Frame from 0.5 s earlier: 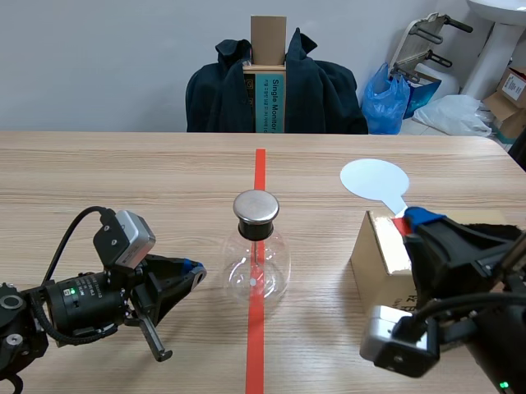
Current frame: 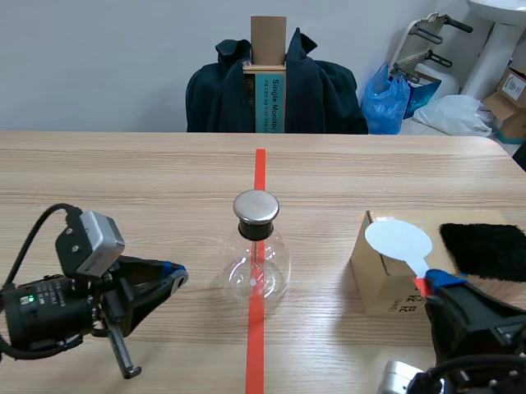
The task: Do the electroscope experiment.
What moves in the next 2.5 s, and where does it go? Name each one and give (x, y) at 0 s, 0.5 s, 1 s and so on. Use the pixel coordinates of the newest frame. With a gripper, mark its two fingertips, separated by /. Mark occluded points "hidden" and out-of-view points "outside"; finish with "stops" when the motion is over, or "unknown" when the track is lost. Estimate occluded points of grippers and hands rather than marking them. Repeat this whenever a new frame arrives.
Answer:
white paddle with red tape: (401, 245) (411, 252) (422, 259) stops
robot's left gripper: (180, 271)/(180, 271) (119, 285)/(119, 285) (96, 246)/(137, 332) (96, 243)/(137, 328) (93, 249)/(136, 322) (92, 245)/(136, 315)
robot's right gripper: (429, 282)/(429, 281) (444, 293)/(445, 292) (437, 305)/(452, 276) (465, 332)/outside outside (450, 139)/outside

